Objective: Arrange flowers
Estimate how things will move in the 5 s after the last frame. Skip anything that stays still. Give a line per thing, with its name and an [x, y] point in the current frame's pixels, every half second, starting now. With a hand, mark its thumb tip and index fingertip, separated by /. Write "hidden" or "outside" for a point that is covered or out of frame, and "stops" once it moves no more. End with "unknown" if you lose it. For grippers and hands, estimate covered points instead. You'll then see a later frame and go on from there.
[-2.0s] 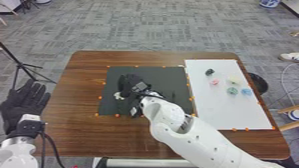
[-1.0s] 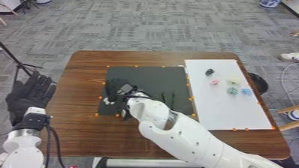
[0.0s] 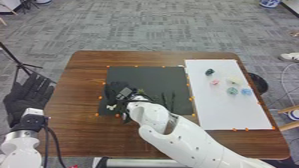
mint green flower head: [232, 91] [232, 91] [232, 91] hidden [232, 91] [232, 91] [230, 92] [226, 95] [211, 87] [192, 76] [163, 70]
left hand: [16, 83]/[35, 74] [18, 84]/[35, 75] [19, 85]/[36, 76] [27, 76]/[46, 67] [33, 69]/[53, 61] [38, 67]/[59, 60] [43, 67]/[62, 60] [51, 69]/[69, 62] [40, 75]/[59, 67] [24, 81]/[45, 73] [16, 84]/[38, 77]
right hand: [112, 104]/[107, 99] [129, 87]/[126, 81] [145, 70]/[144, 62] [189, 71]/[192, 62] [220, 81]/[226, 72] [230, 90]/[235, 83] [228, 95]/[232, 89] [227, 97]/[229, 92] [212, 89]/[214, 84] [194, 78]/[195, 73] [165, 72]/[165, 67]

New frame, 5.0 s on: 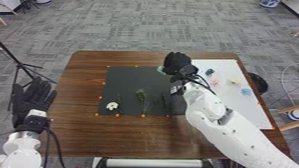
mint green flower head: [163, 70] [138, 78] [122, 83] [120, 85] [118, 92] [122, 88] hidden hidden hidden hidden [120, 96]
left hand: [16, 84]/[38, 77] [20, 82]/[42, 75] [24, 80]/[45, 73] [27, 79]/[47, 72] [30, 77]/[50, 70] [33, 76]/[51, 68] [30, 76]/[49, 69] [27, 77]/[47, 69] [24, 79]/[44, 71] [21, 81]/[41, 73] [18, 84]/[38, 75]
right hand: [165, 72]/[165, 67] [140, 79]/[139, 73] [124, 84]/[122, 78] [121, 87]/[119, 81] [120, 94]/[116, 88] [122, 94]/[120, 83] [120, 95]/[117, 83] [118, 95]/[114, 84] [125, 94]/[124, 84] [135, 92]/[136, 84] [144, 90]/[148, 84]

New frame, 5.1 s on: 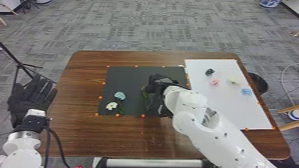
left hand: [17, 84]/[37, 76] [19, 84]/[39, 75] [20, 84]/[39, 75] [20, 84]/[39, 75] [21, 84]/[40, 75] [21, 84]/[40, 75] [21, 84]/[40, 76] [21, 85]/[40, 76] [24, 83]/[43, 75] [40, 74]/[57, 66] [47, 63]/[64, 55]
right hand: [146, 90]/[150, 84] [146, 97]/[148, 90] [142, 99]/[145, 92] [140, 96]/[143, 89] [134, 106]/[133, 101] [134, 109]/[133, 103] [132, 106]/[131, 100] [135, 100]/[135, 94] [162, 85]/[165, 78] [210, 76]/[214, 69] [227, 81]/[232, 76]

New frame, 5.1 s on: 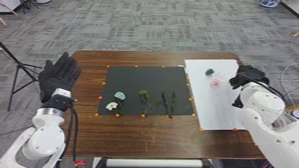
blue flower head: hidden hidden hidden hidden hidden [189, 74] [156, 78] [146, 84] [145, 86] [144, 88] [143, 89]
left hand: [49, 61]/[66, 53] [50, 63]/[67, 55] [50, 63]/[67, 56] [47, 65]/[65, 57] [44, 67]/[62, 59] [44, 70]/[62, 62] [50, 69]/[67, 62] [51, 69]/[69, 61] [51, 68]/[69, 61] stops
right hand: [231, 83]/[235, 77] [240, 88]/[245, 82] [240, 94]/[244, 89] [241, 95]/[243, 90] [229, 90]/[231, 85] [190, 75]/[188, 69] [158, 79]/[155, 74] [148, 85]/[144, 80] [147, 87]/[143, 81] [145, 88]/[142, 82] [146, 87]/[144, 79]

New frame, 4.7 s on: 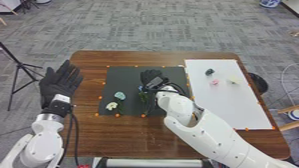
pink flower head: [214, 82] [214, 82] [214, 82] [214, 82] hidden hidden hidden hidden [158, 76] [154, 85] [154, 92]
left hand: [50, 68]/[67, 61] [48, 69]/[66, 61] [44, 69]/[62, 62] [39, 70]/[57, 62] [36, 71]/[55, 63] [37, 71]/[55, 63] [37, 72]/[55, 63] [37, 72]/[55, 63] [39, 72]/[58, 63] [40, 70]/[58, 62] [42, 69]/[61, 61]
right hand: [145, 89]/[142, 82] [148, 83]/[147, 75] [182, 72]/[183, 62] [213, 79]/[214, 70] [210, 83]/[212, 75] [214, 87]/[214, 82] [206, 83]/[205, 77] [193, 78]/[191, 72] [159, 77]/[157, 72] [155, 87]/[152, 81] [156, 93]/[152, 87]

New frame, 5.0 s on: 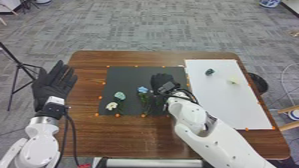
pink flower head: [154, 92] [153, 92] [153, 95] [153, 98] stops
left hand: [42, 69]/[61, 61] [44, 69]/[60, 61] [43, 70]/[59, 62] [41, 70]/[58, 62] [37, 71]/[55, 62] [32, 71]/[52, 62] stops
right hand: [156, 93]/[152, 87] [154, 94]/[151, 87] [155, 94]/[151, 85] [154, 92]/[151, 82] [179, 81]/[179, 71] [216, 69]/[219, 59] [226, 75]/[231, 67] [230, 82]/[235, 75] [231, 84]/[233, 79] [215, 76]/[215, 71] [196, 70]/[194, 64]

